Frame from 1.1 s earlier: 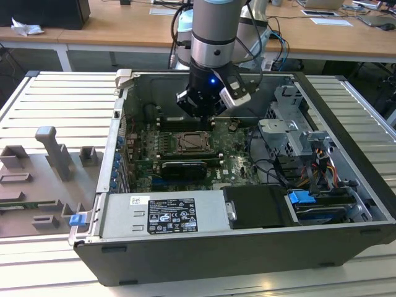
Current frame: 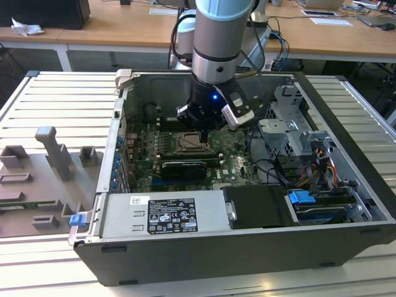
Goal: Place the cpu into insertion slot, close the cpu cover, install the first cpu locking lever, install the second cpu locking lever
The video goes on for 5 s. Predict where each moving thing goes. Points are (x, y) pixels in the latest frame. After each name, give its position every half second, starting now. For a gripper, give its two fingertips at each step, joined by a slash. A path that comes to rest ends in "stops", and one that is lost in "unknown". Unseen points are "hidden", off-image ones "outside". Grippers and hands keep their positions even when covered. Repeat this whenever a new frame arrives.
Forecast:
metal CPU locking lever: (202, 147) (202, 147) (202, 147) (201, 147) (199, 147) (198, 147) (196, 148) stops
gripper: (204, 141)/(204, 141) (204, 143)/(204, 143) (204, 142)/(204, 143) (205, 145)/(204, 145) (203, 147)/(203, 147) (194, 147)/(193, 147) (192, 147)/(192, 147) (192, 148)/(192, 148) (192, 148)/(191, 148) (192, 149)/(191, 149) (187, 148)/(187, 148)

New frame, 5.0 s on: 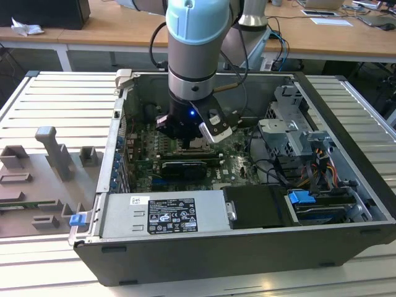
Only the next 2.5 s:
gripper: (187, 148)/(187, 148) (184, 148)/(184, 148) (179, 150)/(179, 150) (179, 154)/(179, 154) stops

